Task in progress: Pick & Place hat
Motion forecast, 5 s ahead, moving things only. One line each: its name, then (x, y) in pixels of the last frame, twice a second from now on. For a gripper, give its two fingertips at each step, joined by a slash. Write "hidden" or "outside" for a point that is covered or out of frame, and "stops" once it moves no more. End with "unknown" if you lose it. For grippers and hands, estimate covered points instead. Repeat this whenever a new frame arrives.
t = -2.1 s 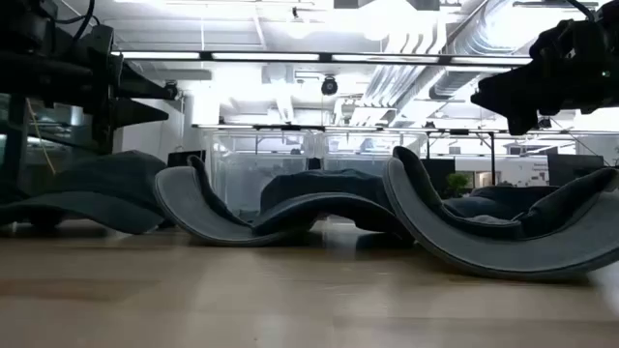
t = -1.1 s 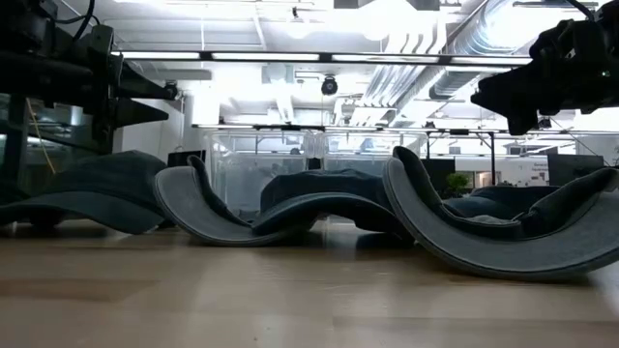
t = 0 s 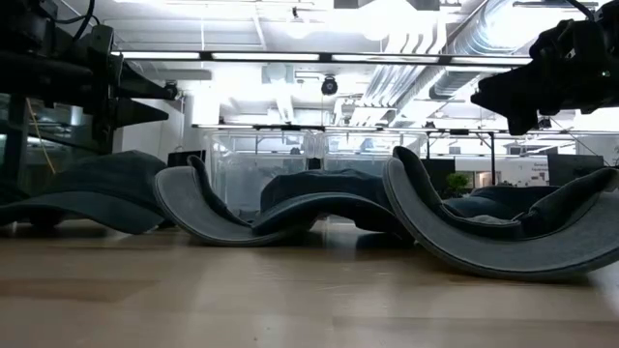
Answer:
robot's left gripper: (167, 111)/(170, 96) (167, 111)/(170, 96) (167, 111)/(170, 96) (167, 109)/(171, 94) (163, 78)/(168, 63) (149, 80)/(161, 66) (127, 109)/(149, 98) (117, 139)/(148, 133) (106, 156)/(158, 155) (92, 164)/(150, 164) (92, 190)/(150, 186)

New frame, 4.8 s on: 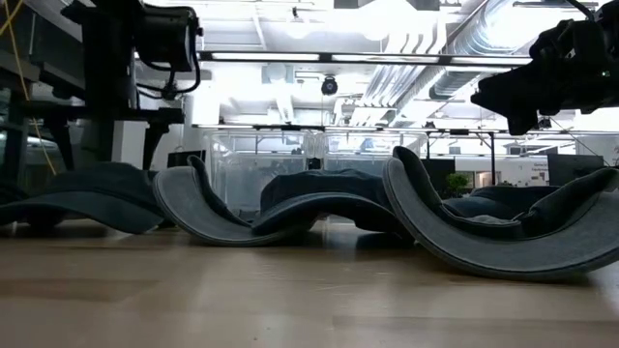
dark green baseball cap: (88, 197) (85, 204) (83, 208) (80, 209) (82, 204) (85, 195) (85, 151) (126, 115) (166, 79) (222, 81) (265, 95)
robot's left gripper: (86, 181)/(145, 179) (83, 212)/(143, 208) (68, 234)/(127, 237) (77, 235)/(100, 238) (91, 227)/(91, 227) (113, 194)/(113, 194) (113, 146)/(114, 146) (139, 111)/(139, 111) (178, 79)/(178, 79) (232, 78)/(232, 78) (275, 85)/(275, 85)

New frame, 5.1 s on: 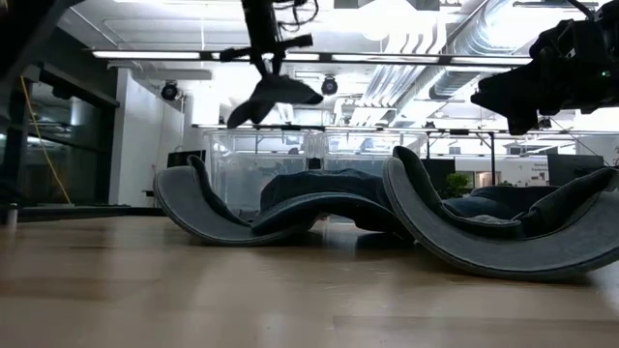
dark green baseball cap: (273, 99) (270, 130) (266, 139) (266, 154) (266, 168) (266, 173) (267, 178) (268, 180) stops
robot's left gripper: (276, 93)/(276, 93) (272, 124)/(272, 124) (261, 130)/(261, 130) (259, 143)/(259, 143) (261, 157)/(261, 157) (264, 160)/(270, 160) (262, 155)/(281, 156) (267, 135)/(286, 135) (270, 104)/(291, 104) (282, 80)/(308, 77) (306, 60)/(336, 51)

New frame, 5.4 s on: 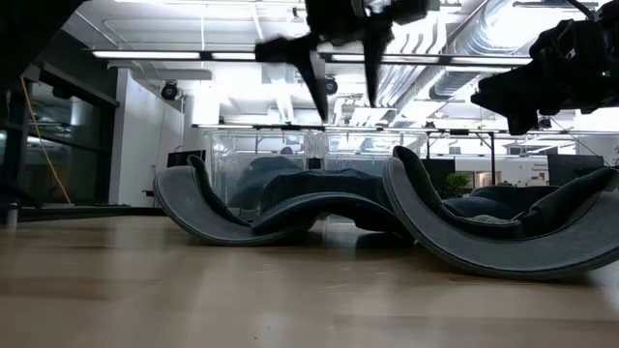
navy blue baseball cap: (329, 201) (329, 201) (329, 201) (326, 208) (328, 207) (328, 206) (327, 206) (330, 211) (333, 216) (339, 214) (332, 210)
gray baseball cap: (230, 207) (230, 207) (230, 207) (229, 203) (225, 204) (223, 204) (222, 204) (228, 201) (234, 198) (243, 198) (230, 203)
robot's left gripper: (334, 122)/(369, 114) (342, 143)/(376, 136) (331, 146)/(364, 142) (328, 203)/(363, 203) (334, 219)/(370, 219) (311, 179)/(345, 181) (320, 185)/(356, 185) (313, 207)/(348, 209) (318, 243)/(354, 243) (331, 247)/(334, 247) (335, 206)/(335, 206)

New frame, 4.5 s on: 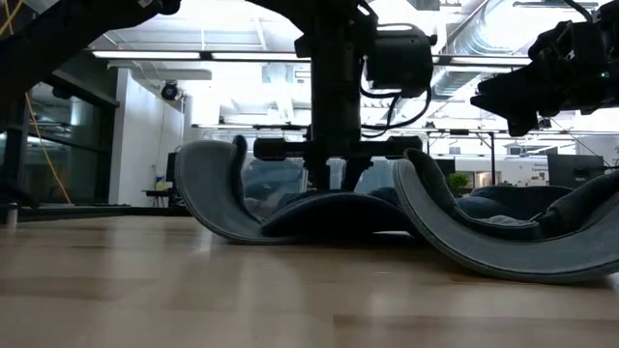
navy blue baseball cap: (339, 214) (332, 210) (331, 203) (331, 195) (330, 186) (329, 204) (329, 204) (328, 206) (329, 213) (337, 210) (326, 184)
gray baseball cap: (243, 198) (230, 203) (231, 204) (231, 204) (230, 205) (230, 204) (230, 204) (231, 204) (234, 201) (241, 199) (236, 202)
robot's left gripper: (331, 247)/(334, 247) (335, 206)/(335, 206) (337, 169)/(337, 169) (339, 170)/(339, 170) (330, 132)/(330, 132) (335, 114)/(336, 114) (328, 123)/(366, 116) (315, 178)/(375, 174) (329, 222)/(374, 222) (352, 244)/(355, 244) (346, 211)/(346, 211)

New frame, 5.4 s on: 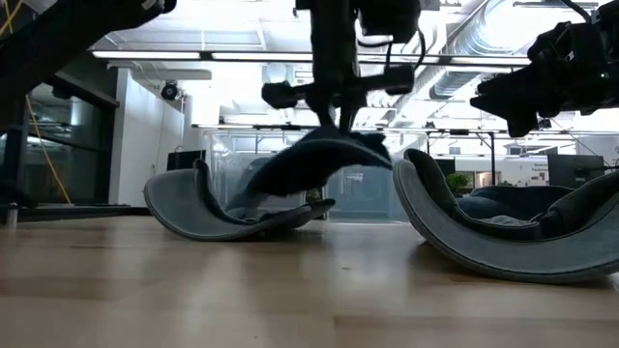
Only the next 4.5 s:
navy blue baseball cap: (318, 162) (295, 123) (293, 102) (290, 82) (279, 81) (267, 91) (266, 106) (270, 119) (270, 144) (268, 158)
robot's left gripper: (339, 161)/(339, 161) (318, 117)/(318, 117) (305, 85)/(305, 85) (302, 74)/(302, 74) (291, 75)/(291, 75) (265, 91)/(265, 91) (274, 94)/(274, 94) (275, 116)/(275, 116) (280, 135)/(280, 135) (273, 147)/(273, 147)

